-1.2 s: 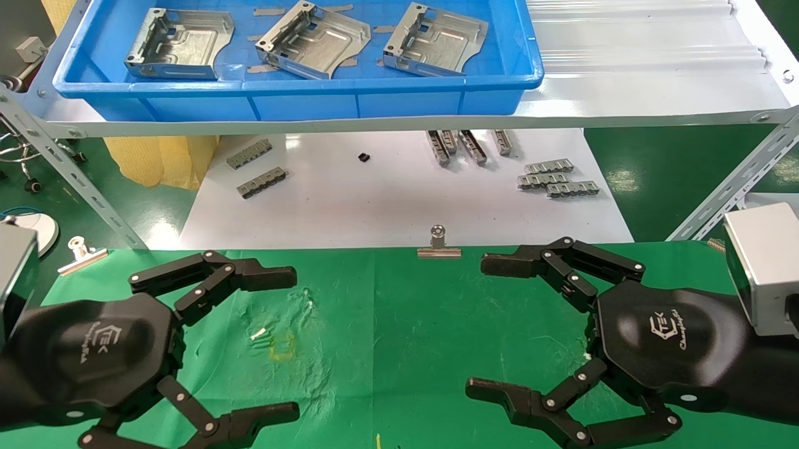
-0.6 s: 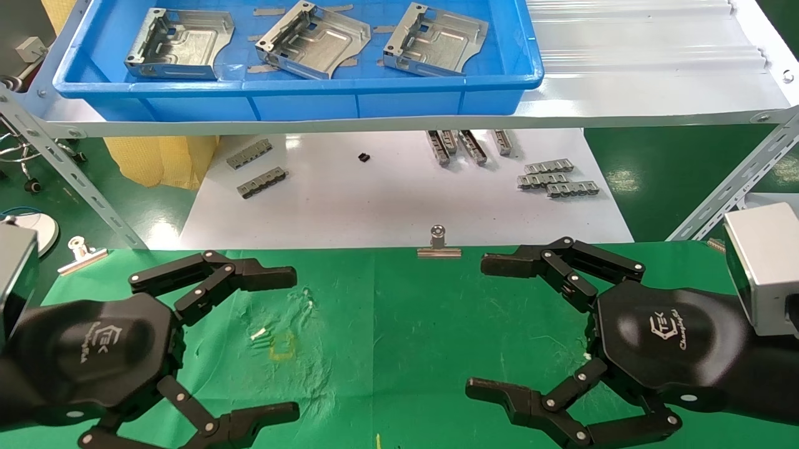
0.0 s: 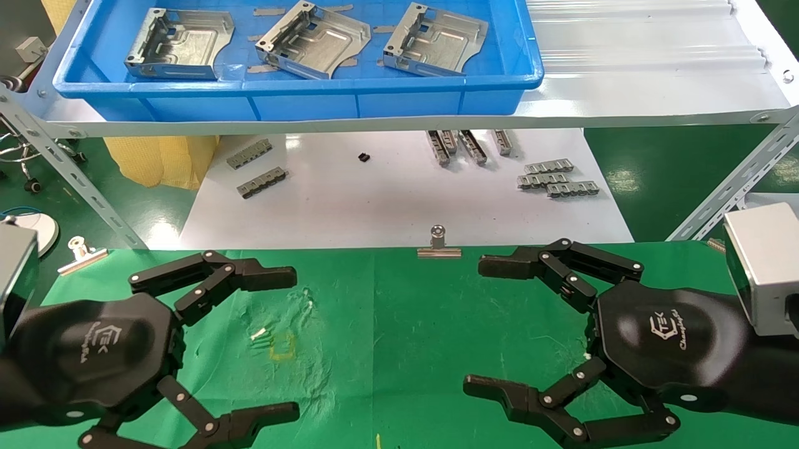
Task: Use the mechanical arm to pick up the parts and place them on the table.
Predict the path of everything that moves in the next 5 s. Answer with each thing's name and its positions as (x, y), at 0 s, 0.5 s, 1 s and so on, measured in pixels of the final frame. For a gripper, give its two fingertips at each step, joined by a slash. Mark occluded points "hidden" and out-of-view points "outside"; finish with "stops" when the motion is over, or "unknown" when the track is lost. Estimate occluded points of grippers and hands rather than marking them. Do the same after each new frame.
silver metal bracket: (313, 40) (313, 40) (313, 40) (313, 40) (313, 40) (313, 40) (313, 40) (313, 40) (311, 40) (306, 16) (327, 25)
robot's left gripper: (292, 393)/(290, 285) (292, 393)/(290, 285) (292, 393)/(290, 285) (292, 393)/(290, 285) (297, 321)/(287, 225) (303, 20)/outside (305, 3)/outside (303, 23)/outside (298, 20)/(274, 4) outside outside
robot's right gripper: (472, 386)/(479, 263) (463, 369)/(470, 273) (454, 338)/(457, 295) (452, 321)/(453, 311) (452, 319)/(453, 312) (452, 319)/(453, 312) (452, 319)/(453, 312) (452, 327)/(455, 305) (457, 353)/(463, 284) (469, 380)/(476, 267) (474, 388)/(481, 262)

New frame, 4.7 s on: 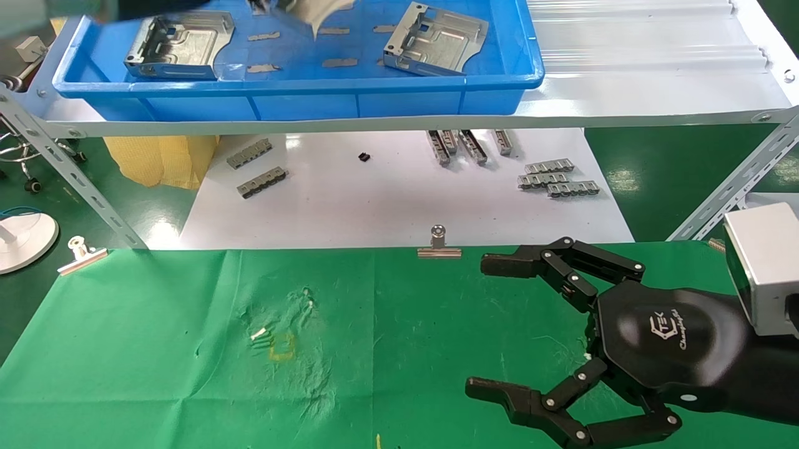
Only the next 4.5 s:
silver metal bracket: (303, 0) (343, 42) (293, 246) (270, 344) (279, 334) stops
robot's left gripper: outside (329, 4)/outside (301, 201)/(300, 191) (284, 296)/(285, 288) (290, 295)/(290, 284) (294, 273)/(288, 249) (290, 271)/(275, 230) (288, 267)/(270, 216) (286, 273)/(269, 213) (287, 308)/(275, 232)

